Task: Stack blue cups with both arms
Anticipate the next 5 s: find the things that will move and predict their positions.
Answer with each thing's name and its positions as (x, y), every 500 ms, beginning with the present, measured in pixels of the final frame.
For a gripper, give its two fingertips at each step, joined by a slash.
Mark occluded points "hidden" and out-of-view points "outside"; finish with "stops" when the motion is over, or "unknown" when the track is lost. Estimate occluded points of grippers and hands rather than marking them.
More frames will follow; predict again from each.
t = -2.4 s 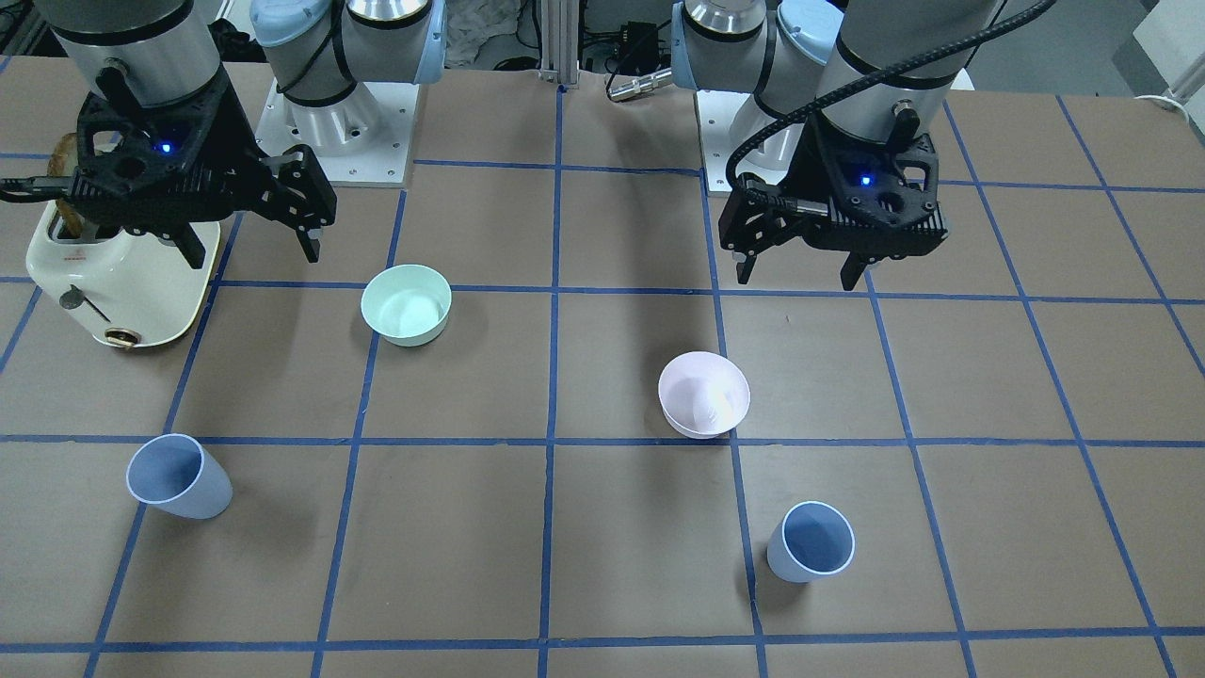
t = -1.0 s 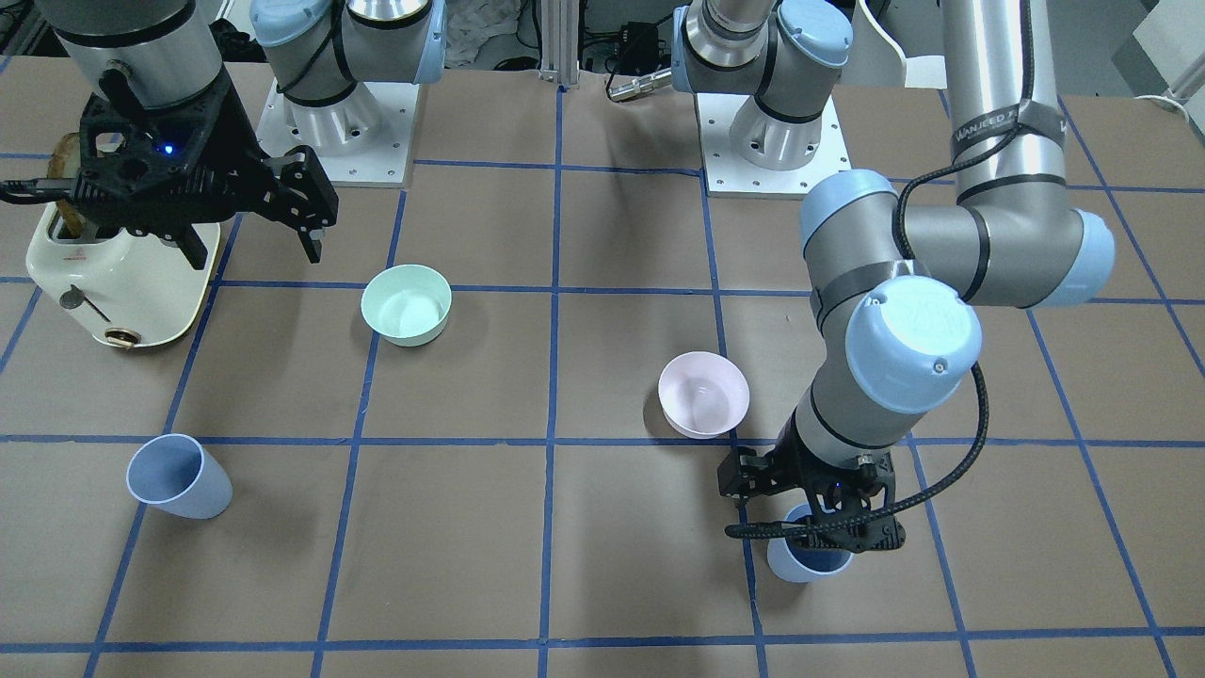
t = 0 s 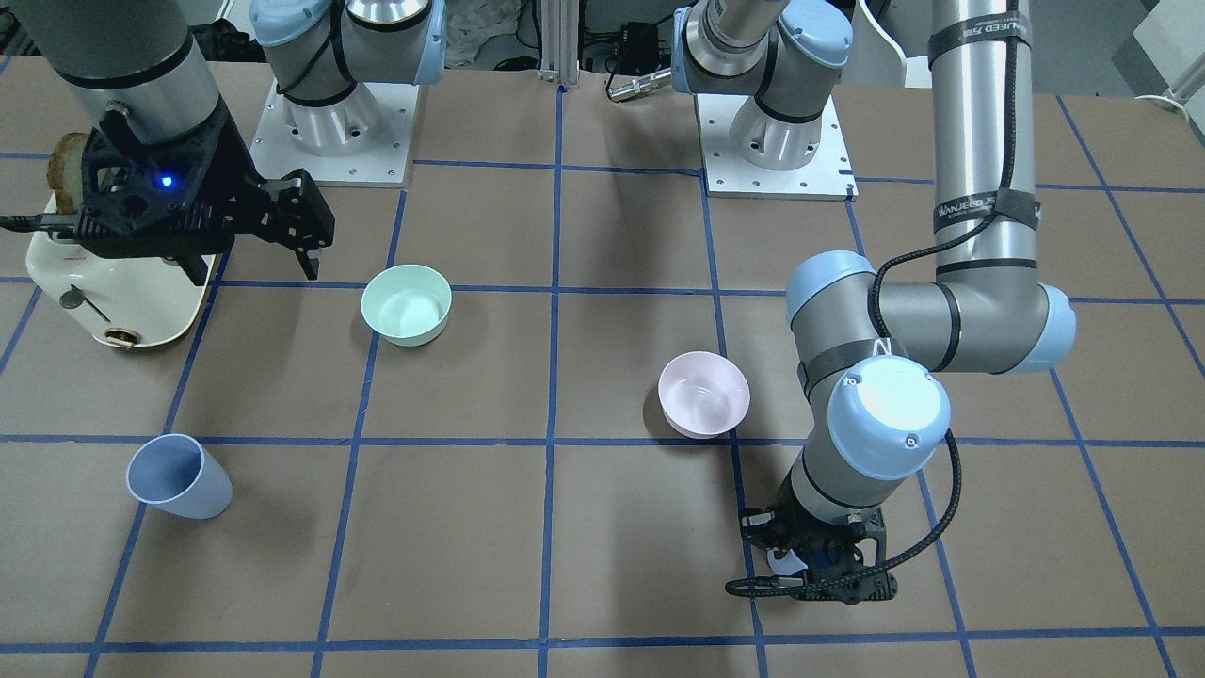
blue cup: (811, 542) (722, 508) (632, 473) (557, 438) (555, 399) (552, 361) (549, 345) stops
blue cup: (179, 476) (179, 476) (179, 476) (179, 476) (179, 476) (179, 476) (179, 476) (178, 476) (176, 476) (174, 475) (223, 454)
robot's left gripper: (806, 540)/(775, 540) (717, 528)/(713, 528) (578, 518)/(574, 518) (537, 416)/(533, 416) (550, 347)/(546, 348) (534, 341)/(531, 342) (550, 341)/(524, 346) (591, 335)/(515, 345) (716, 275)/(624, 272) (785, 218)/(688, 206) (801, 216)/(706, 207)
robot's right gripper: (319, 268)/(222, 273) (303, 290)/(207, 293) (188, 362)/(93, 360) (153, 416)/(67, 415) (174, 446)/(95, 447) (183, 460)/(106, 460) (182, 464)/(106, 464) (182, 463)/(109, 462) (188, 468)/(129, 466) (171, 473)/(161, 472) (162, 456)/(158, 457)

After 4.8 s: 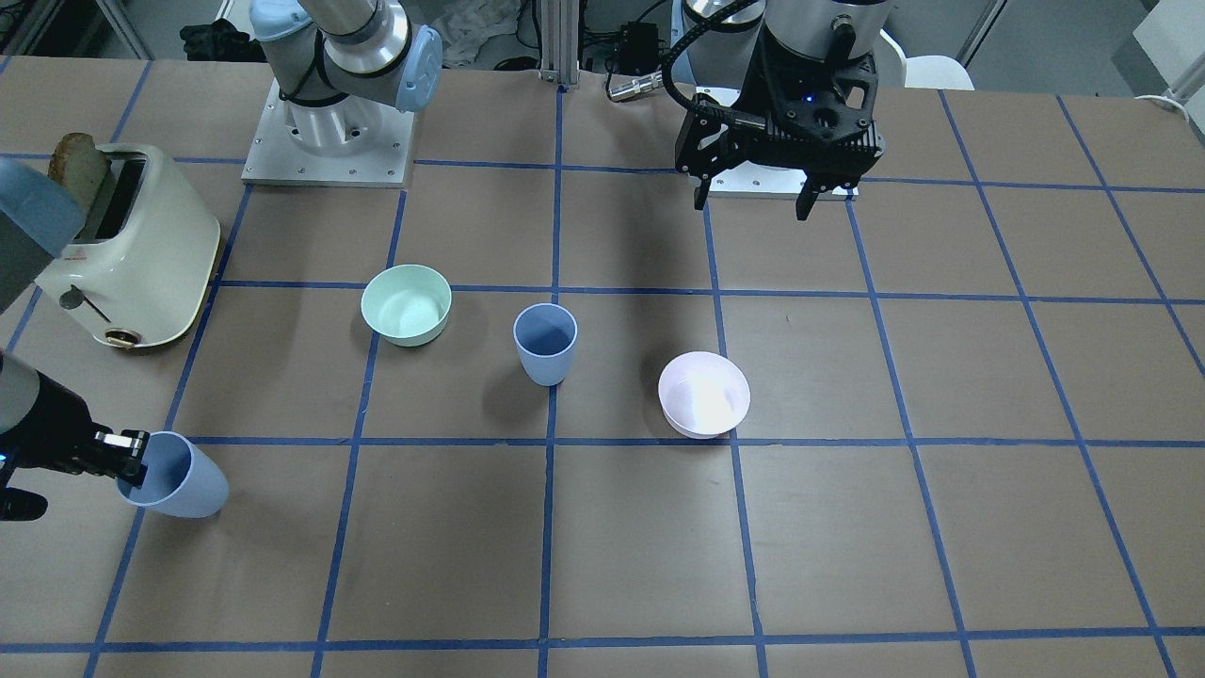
blue cup: (173, 475) (304, 420) (435, 365) (495, 339) (529, 323) (537, 305) (543, 297) (544, 305) (545, 313) stops
robot's right gripper: (163, 466)/(159, 466) (218, 441)/(214, 441) (406, 359)/(402, 359) (487, 318)/(484, 318) (505, 309)/(501, 308) (519, 287)/(515, 286) (524, 286)/(520, 285) (525, 297)/(522, 297) (525, 299)/(522, 298) (526, 310)/(517, 309) (515, 324)/(464, 321)

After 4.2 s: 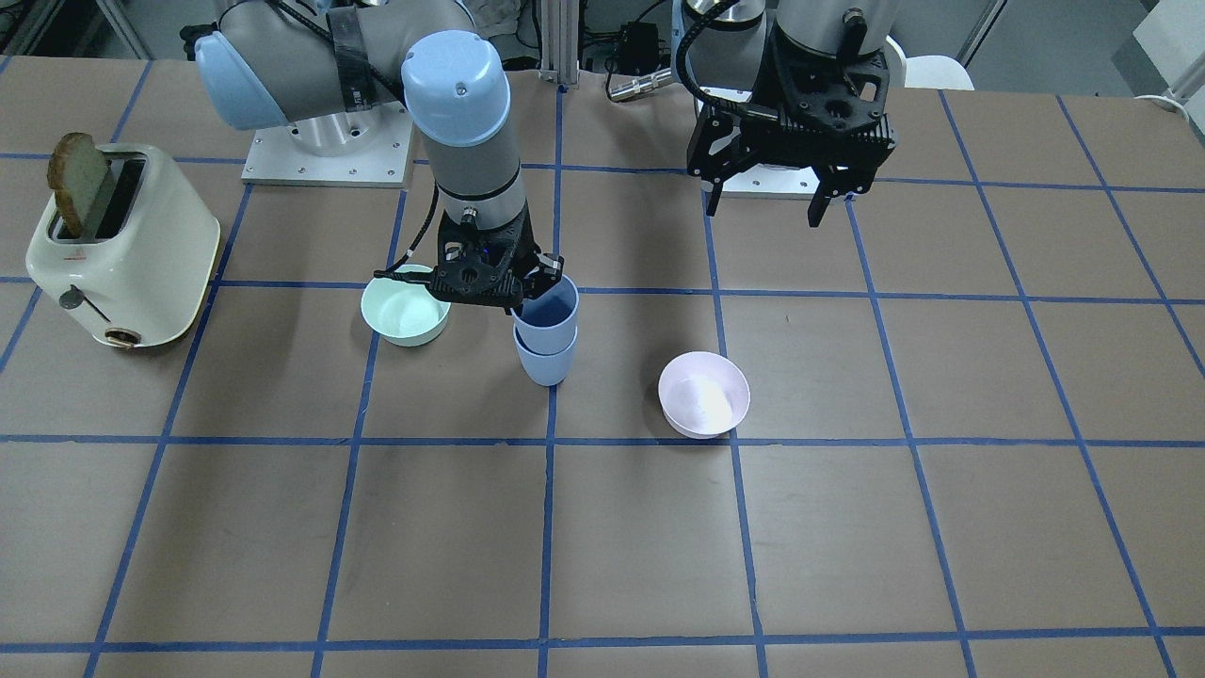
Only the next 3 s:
robot's right gripper: (526, 304)/(521, 304) (526, 315)/(502, 313) (474, 334)/(398, 333) (359, 300)/(263, 306) (308, 256)/(201, 271) stops

